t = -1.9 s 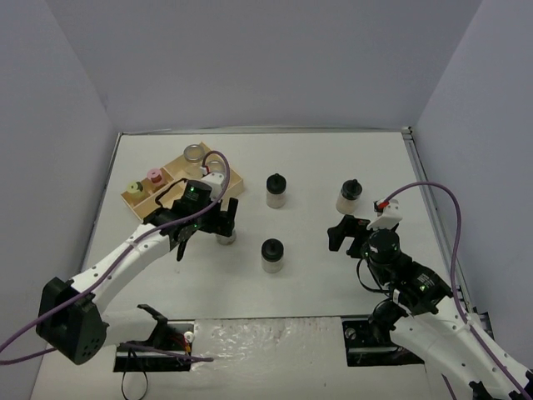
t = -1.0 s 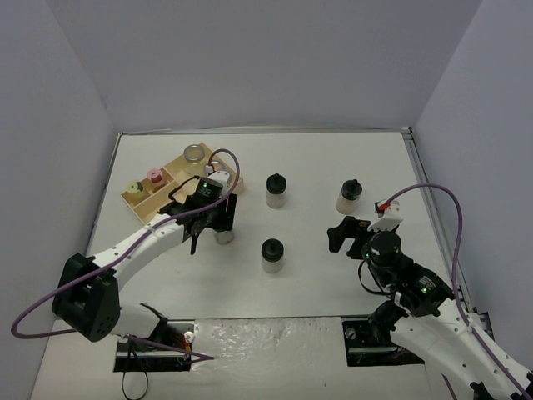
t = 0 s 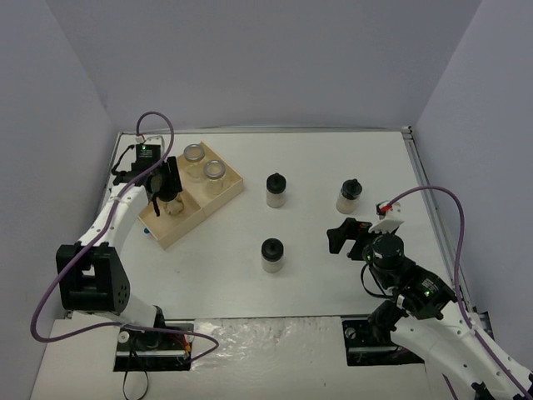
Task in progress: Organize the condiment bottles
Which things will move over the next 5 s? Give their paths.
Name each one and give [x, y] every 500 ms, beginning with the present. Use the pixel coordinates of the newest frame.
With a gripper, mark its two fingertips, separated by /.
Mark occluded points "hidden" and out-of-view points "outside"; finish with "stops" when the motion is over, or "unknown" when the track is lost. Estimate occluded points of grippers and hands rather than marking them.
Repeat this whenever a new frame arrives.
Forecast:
black-capped jar of white powder: [272, 256] [272, 256] [272, 256] [272, 256] [272, 256] [272, 255] [269, 252] [241, 237] [161, 209] [153, 204] [151, 208]
robot's left gripper: [160, 191]/[177, 188] [164, 189]/[180, 186] [160, 188]/[183, 184] [159, 180]/[188, 177] [234, 228]/[258, 243] [262, 240]/[284, 259] [267, 241]/[279, 251] [226, 224]/[243, 230] [147, 203]/[164, 199] [140, 198]/[157, 193] [141, 203]/[157, 198]

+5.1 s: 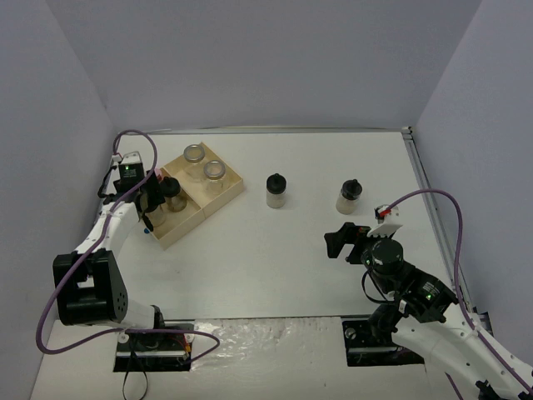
glossy-capped jar of beige powder: [349, 197] [349, 197] [349, 197] [349, 197] [349, 197] [327, 205] [284, 222] [259, 237] stops
robot's left gripper: [141, 204]/[157, 199] [140, 204]/[156, 198] [130, 205]/[157, 195] [139, 200]/[170, 197] [161, 226]/[190, 228] [155, 225]/[185, 227] [155, 226]/[185, 228] [158, 227]/[188, 229] [188, 230]/[215, 238] [240, 221]/[266, 233] [247, 223]/[273, 235]
robot's right gripper: [326, 235]/[354, 237] [326, 235]/[354, 237] [324, 232]/[354, 233] [333, 196]/[363, 201] [335, 178]/[364, 182] [337, 185]/[353, 186] [269, 218]/[283, 211] [245, 232]/[258, 222] [265, 225]/[292, 209] [316, 230]/[348, 227] [325, 231]/[356, 231]

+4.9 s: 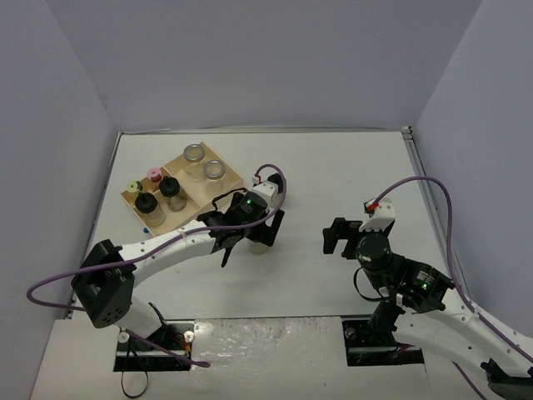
glossy-capped jar of beige powder: [257, 238] [256, 237] [211, 206] [185, 197] [182, 205] stops
black-capped jar of white powder: [276, 191] [276, 191] [276, 191] [276, 191] [276, 191] [276, 191] [276, 191] [276, 191] [275, 191] [273, 193] [245, 227]
robot's left gripper: [248, 222]/[274, 234] [250, 226]/[265, 231] [218, 206]/[236, 210] [166, 189]/[184, 188] [172, 201]/[188, 200] [176, 201]/[192, 199] [170, 200]/[197, 197] [144, 206]/[177, 203] [146, 229]/[177, 227] stops
robot's right gripper: [324, 231]/[356, 230] [325, 232]/[356, 232] [326, 232]/[357, 232] [328, 233]/[358, 233] [329, 234]/[359, 234] [328, 234]/[359, 234] [312, 234]/[343, 230] [284, 208]/[313, 200] [266, 186]/[290, 176] [262, 188]/[275, 180] [229, 233]/[240, 220]

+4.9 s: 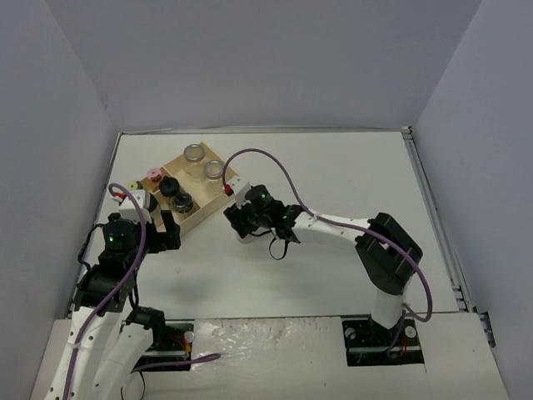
black-capped jar of white powder: [245, 227] hidden [237, 241] [237, 241] [237, 241] [237, 241] [237, 241] [230, 236] [201, 223] [161, 217] [162, 219]
robot's left gripper: [147, 229]/[179, 228] [151, 229]/[182, 228] [156, 229]/[186, 229] [188, 226]/[216, 232] [221, 226]/[248, 237] [226, 229]/[253, 239] [226, 233]/[249, 239] [227, 235]/[244, 240] [180, 214]/[200, 213] [147, 213]/[166, 210] [151, 212]/[169, 208]
robot's right gripper: [234, 223]/[245, 212] [222, 248]/[239, 227] [236, 236]/[258, 214] [274, 234]/[301, 222] [307, 228]/[336, 225] [311, 232]/[339, 229] [314, 233]/[342, 230] [315, 233]/[344, 231] [317, 233]/[345, 231] [320, 234]/[349, 231] [322, 235]/[351, 232]

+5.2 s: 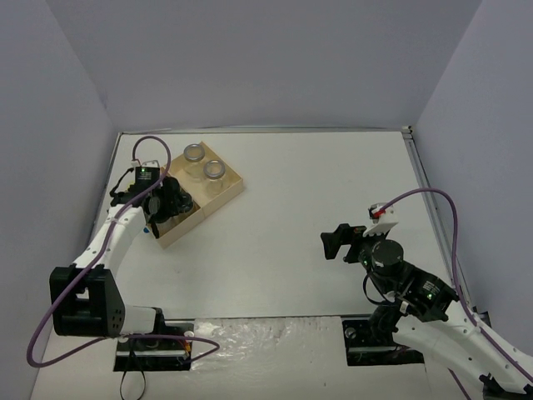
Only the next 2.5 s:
robot's left gripper: [153, 217]/[171, 214] [153, 219]/[171, 215] [146, 222]/[174, 215] [121, 222]/[156, 214] [114, 242]/[150, 238] [98, 254]/[136, 249]
robot's right gripper: [322, 235]/[351, 232] [323, 235]/[351, 233] [322, 235]/[351, 232] [337, 219]/[369, 216] [364, 222]/[397, 221] [368, 224]/[401, 224]

